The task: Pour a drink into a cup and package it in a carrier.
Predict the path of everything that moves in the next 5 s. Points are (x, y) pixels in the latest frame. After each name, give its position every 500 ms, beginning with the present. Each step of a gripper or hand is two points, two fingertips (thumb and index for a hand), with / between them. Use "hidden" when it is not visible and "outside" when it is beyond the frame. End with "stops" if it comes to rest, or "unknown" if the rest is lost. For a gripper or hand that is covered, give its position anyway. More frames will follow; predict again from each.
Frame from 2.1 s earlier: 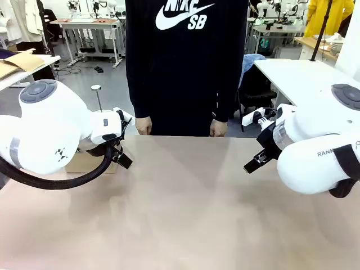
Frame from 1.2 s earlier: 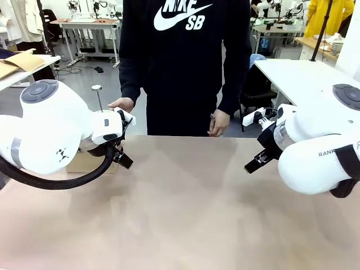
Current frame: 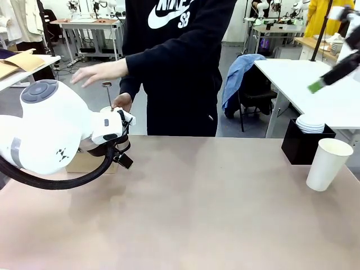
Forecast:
glass French press: (115, 126) (115, 126) (115, 126) (115, 126) (115, 126) (115, 126) (115, 126) (115, 126) (116, 120) (120, 80) (119, 72)
hand on the right: (83, 86)/(71, 82) (87, 95)/(76, 94) (91, 99)/(81, 100) (94, 102)/(84, 103) (96, 103)/(86, 104) (96, 102)/(87, 105) (96, 99)/(90, 106) (96, 97)/(92, 106) (98, 87)/(92, 103) (106, 48)/(98, 56) (107, 39)/(99, 45)
robot's right gripper: (326, 82)/(315, 90) outside outside outside outside (351, 155)/(356, 172) (340, 158)/(344, 174) (333, 157)/(338, 172) (322, 157)/(328, 172) (313, 159)/(319, 172) (314, 159)/(320, 170)

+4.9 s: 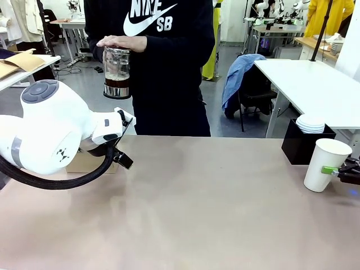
glass French press: (117, 72) (125, 74) (143, 71) (162, 72) (178, 73) (191, 76) (199, 81) (208, 85) (211, 85) (213, 85) (209, 89)
white paper cup: (326, 165) (324, 159) (298, 128) (253, 104) (235, 111) (230, 118) stops
hand on the left: outside outside (135, 52)/(132, 61) (153, 52)/(153, 65) (168, 52)/(167, 64) (184, 55)/(183, 67) (199, 59)/(196, 70) (213, 62)/(208, 73) (220, 63)/(215, 72) (224, 63)/(218, 72) (214, 65)/(208, 76)
hand on the right: (105, 38)/(97, 44) (116, 42)/(108, 46) (142, 41)/(132, 40) (167, 44)/(161, 39) (177, 45)/(179, 42) (187, 48)/(198, 50) (200, 55)/(215, 64) (213, 61)/(231, 78) (220, 64)/(237, 83) (223, 65)/(238, 85) (213, 65)/(233, 80)
robot's right gripper: (315, 159)/(321, 170) (314, 152)/(318, 163) (288, 118)/(284, 126) (247, 93)/(239, 100) (231, 108)/(224, 114) (226, 114)/(220, 121) stops

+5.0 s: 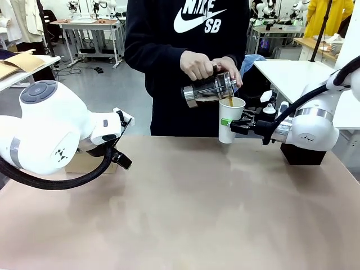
glass French press: (209, 89) (194, 97) (153, 108) (107, 124) (104, 126) stops
white plastic cup lid: hidden hidden hidden hidden hidden hidden hidden hidden (255, 66) (236, 94) (232, 103)
hand on the left: (214, 65)/(208, 76) (190, 76)/(185, 88) (149, 88)/(149, 99) (113, 102)/(117, 110) (108, 107)/(113, 113) (122, 124)/(122, 128) (154, 134)/(150, 137) (185, 132)/(181, 137) (206, 119)/(206, 136) (218, 111)/(218, 136) (220, 111)/(220, 137)
hand on the right: (213, 65)/(233, 80) (192, 71)/(200, 76) (152, 83)/(146, 84) (119, 100)/(114, 103) (182, 108)/(185, 115) (224, 107)/(231, 113) outside outside (245, 65)/(257, 73) (234, 90)/(232, 99) (222, 100)/(223, 110)

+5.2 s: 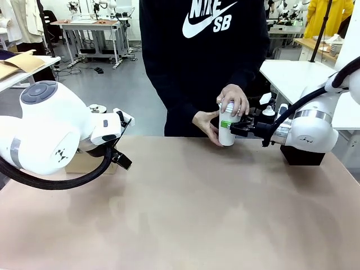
glass French press: (103, 127) (103, 127) (103, 127) (103, 127) (104, 126) (117, 123) (162, 113) (223, 98) (256, 86) (273, 69) hidden
white paper cup: (230, 123) (230, 123) (230, 122) (230, 121) (231, 121) (231, 121) (232, 113) (234, 99) (227, 73) (226, 57) (227, 55)
white plastic cup lid: (232, 105) (232, 104) (232, 104) (232, 103) (233, 103) (233, 103) (234, 94) (236, 79) (230, 48) (228, 27) (230, 24)
hand on the left: (220, 112)/(220, 137) (220, 111)/(220, 136) (190, 120)/(188, 136) (134, 123)/(133, 127) (102, 104)/(108, 112) (117, 102)/(122, 111) (160, 95)/(162, 105) (215, 84)/(215, 94) (249, 79)/(247, 87) (266, 70)/(264, 75) outside
robot's right gripper: (228, 116)/(221, 122) (228, 116)/(221, 123) (228, 115)/(221, 122) (228, 115)/(221, 122) (228, 115)/(221, 122) (228, 115)/(221, 122) (228, 115)/(221, 122) (233, 100)/(226, 106) (223, 65)/(216, 71) (223, 46)/(216, 51) (221, 50)/(215, 56)

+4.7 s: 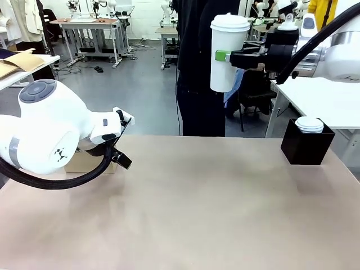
glass French press: (277, 61) hidden hidden hidden (318, 67) stops
brown cardboard cup carrier: (88, 150) (88, 150) (88, 150) (88, 150) (88, 150) (88, 150) (88, 150) (88, 150) (90, 150) (91, 150) (93, 142)
white paper cup with lid: hidden hidden hidden (71, 144) (71, 144) (71, 144) (71, 144) (71, 144) (72, 143) (73, 142) (74, 135)
hand on the left: (268, 64)/(267, 69) outside outside outside outside outside outside (259, 102)/(264, 105) stops
robot's left gripper: (130, 168)/(112, 155) (130, 168)/(112, 155) (130, 168)/(112, 155) (121, 149)/(100, 137) (104, 108)/(77, 100) (99, 103)/(70, 100) (91, 119)/(72, 118) (84, 120)/(81, 120) (86, 120)/(83, 120) (85, 120)/(84, 120) (83, 110)/(83, 110)

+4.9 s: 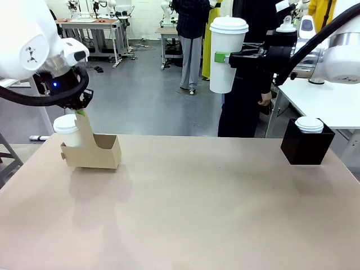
white paper cup: (226, 56) (226, 56) (226, 56) (226, 56) (226, 56) (226, 56) (226, 56) (228, 65) (230, 96) (232, 119) (227, 131)
white plastic cup lid: (229, 25) (229, 25) (229, 25) (229, 25) (229, 25) (229, 25) (229, 25) (230, 34) (232, 68) (233, 92) (228, 104)
brown cardboard cup carrier: (91, 145) (103, 134) (139, 162) (169, 180) (182, 186) stops
white paper cup with lid: (73, 138) (82, 125) (120, 153) (151, 172) (165, 179) (168, 180) stops
hand on the left: (258, 102)/(263, 105) (258, 102)/(263, 105) (257, 101)/(263, 104) (257, 101)/(263, 104) (258, 101)/(263, 104) (258, 101)/(264, 104) (257, 101)/(263, 104) (252, 91)/(256, 94) (229, 91)/(228, 94) (189, 94)/(187, 98) (171, 94)/(168, 98)
hand on the right: outside outside outside outside outside outside outside outside (252, 88)/(254, 92) (235, 87)/(238, 91) (222, 92)/(225, 96)
robot's left gripper: (84, 114)/(83, 114) (98, 101)/(97, 101) (139, 128)/(139, 128) (172, 147)/(171, 147) (188, 156)/(187, 156) (189, 156)/(188, 156) (198, 156)/(178, 155) (198, 145)/(167, 145) (160, 133)/(130, 125) (111, 139)/(87, 129) (111, 140)/(87, 129)
robot's right gripper: (221, 50)/(215, 55) (221, 49)/(215, 55) (221, 49)/(215, 54) (221, 49)/(215, 54) (221, 49)/(215, 54) (221, 49)/(215, 54) (221, 49)/(215, 54) (221, 51)/(215, 56) (225, 91)/(225, 98) (221, 116)/(226, 125) (219, 118)/(224, 127)

